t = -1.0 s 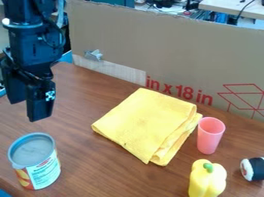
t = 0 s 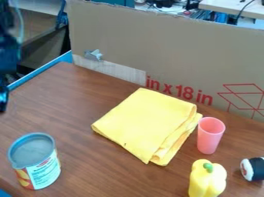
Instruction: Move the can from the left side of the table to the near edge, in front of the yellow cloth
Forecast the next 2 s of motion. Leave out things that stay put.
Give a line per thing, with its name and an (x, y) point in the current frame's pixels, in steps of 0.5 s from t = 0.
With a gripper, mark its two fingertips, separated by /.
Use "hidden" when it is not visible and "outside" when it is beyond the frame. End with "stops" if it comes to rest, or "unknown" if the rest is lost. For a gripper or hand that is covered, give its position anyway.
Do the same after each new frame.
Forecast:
food can with gray lid: (35, 161) (50, 171) (66, 182) (107, 195) (121, 195)
black robot gripper: (0, 95)/(0, 111) (19, 119)/(26, 135) (37, 143)/(52, 159) (79, 165)/(98, 184) (94, 174)/(118, 190)

